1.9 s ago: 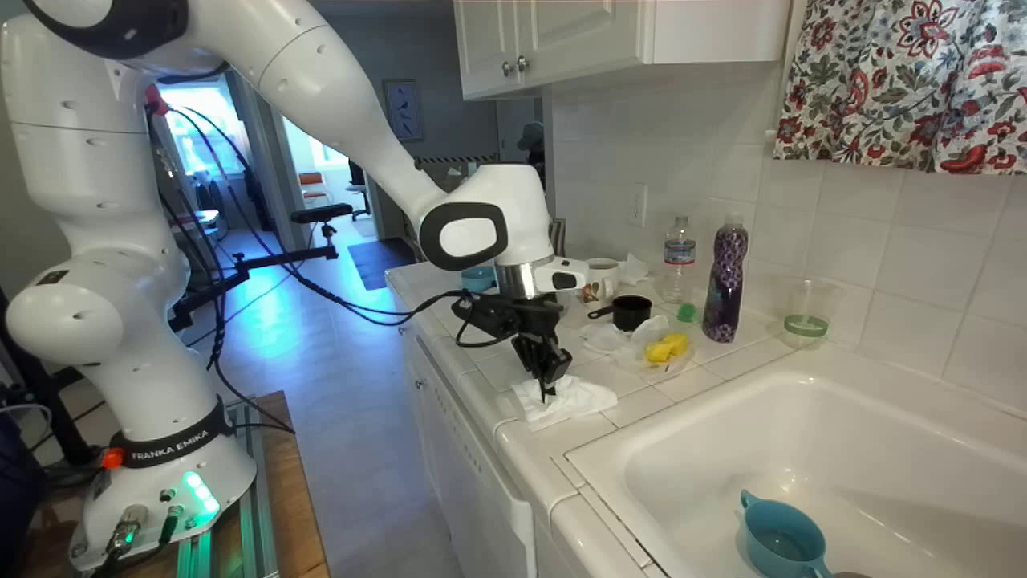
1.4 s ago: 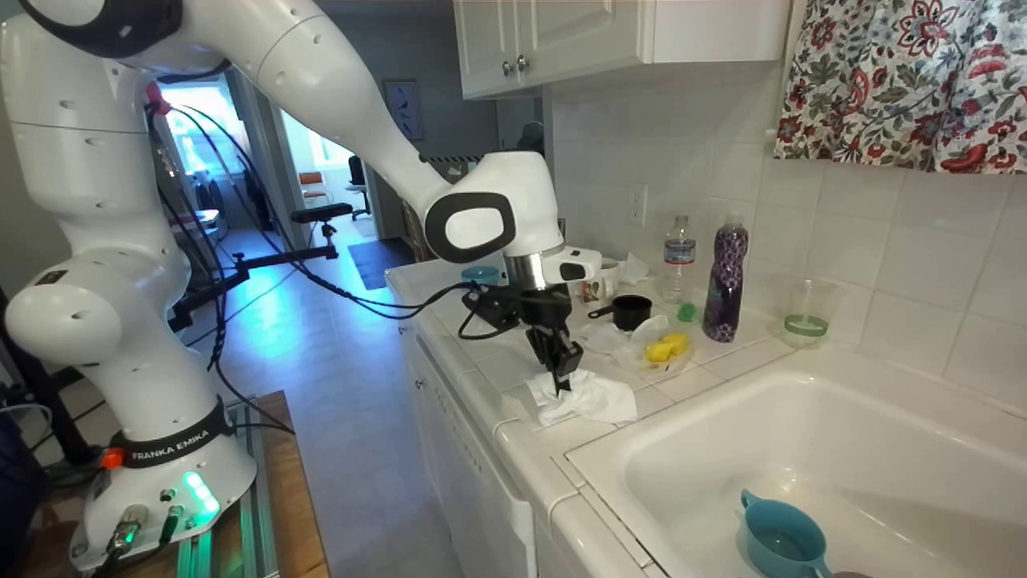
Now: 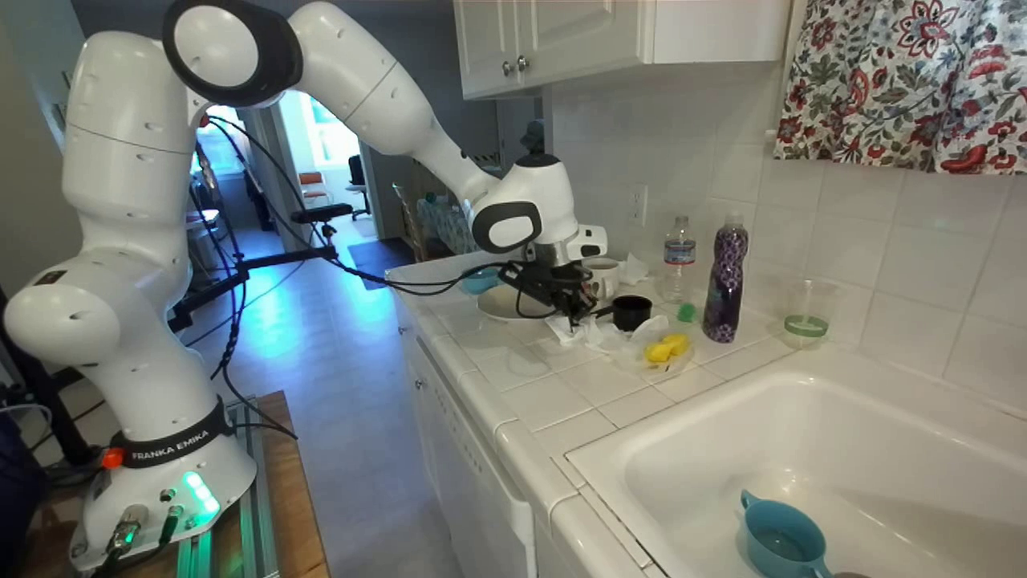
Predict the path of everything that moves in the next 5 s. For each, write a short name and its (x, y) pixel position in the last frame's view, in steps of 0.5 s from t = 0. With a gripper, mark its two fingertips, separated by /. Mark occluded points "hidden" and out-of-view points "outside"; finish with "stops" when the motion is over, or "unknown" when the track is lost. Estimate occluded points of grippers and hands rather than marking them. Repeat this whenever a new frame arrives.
white paper towel: (581, 331) (569, 346) (563, 401) (563, 415) (562, 374) (579, 373) (596, 373) (608, 369) (616, 363) (623, 356) (625, 345)
gripper: (577, 329)/(576, 329) (562, 345)/(561, 345) (554, 403)/(554, 402) (552, 416)/(551, 415) (549, 373)/(548, 373) (592, 373)/(592, 373) (585, 374)/(581, 371) (583, 380)/(580, 370) (587, 359)/(595, 352) (577, 363)/(595, 359) (586, 361)/(612, 347)

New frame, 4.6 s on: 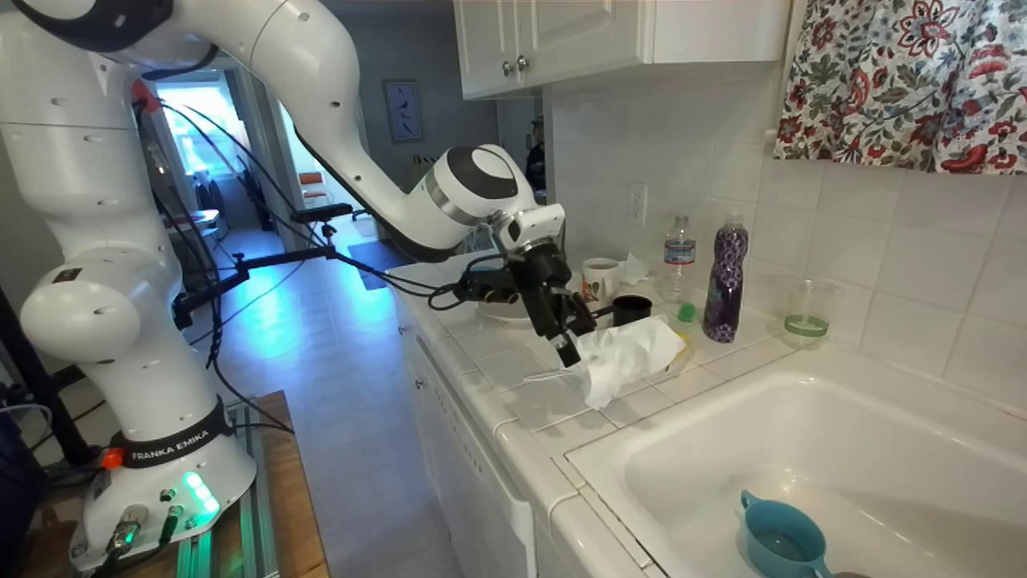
white paper towel: (624, 355) (626, 343) (627, 331) (629, 328) (629, 331) (632, 339) (628, 344) (625, 344) (629, 330) (629, 324) (626, 317)
gripper: (578, 362)/(600, 357) (591, 358)/(612, 340) (602, 348)/(607, 321) (603, 347)/(608, 323) (601, 349)/(606, 324) (607, 348)/(609, 336) (601, 352)/(603, 332) (595, 357)/(604, 342) (599, 335)/(610, 325) (599, 334)/(610, 324) (603, 324)/(610, 313)

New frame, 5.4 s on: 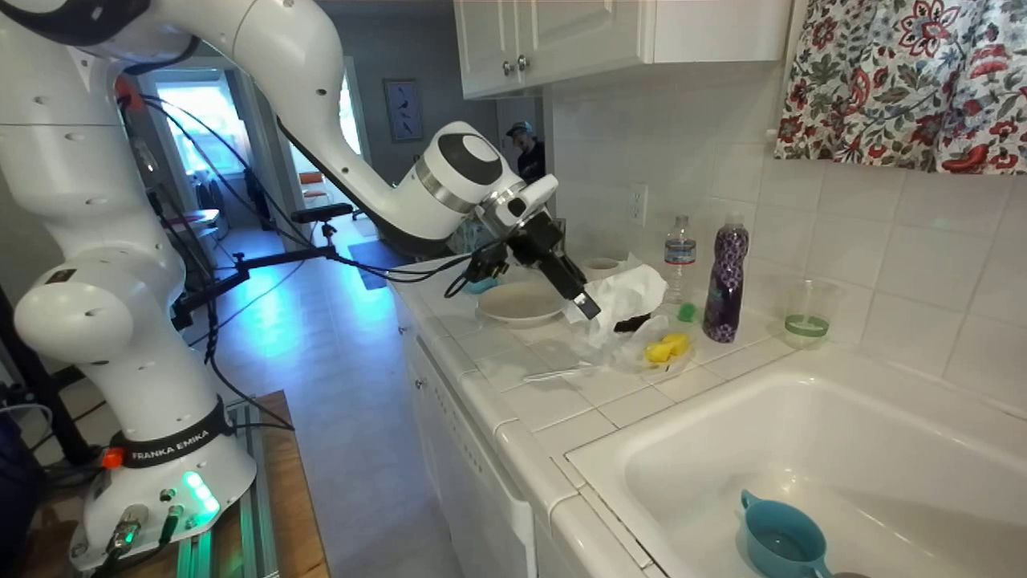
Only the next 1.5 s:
white paper towel: (619, 302) (609, 294) (610, 278) (603, 280)
gripper: (598, 314)/(598, 304) (590, 305)/(587, 297) (597, 286)/(606, 275) (582, 290)/(576, 272)

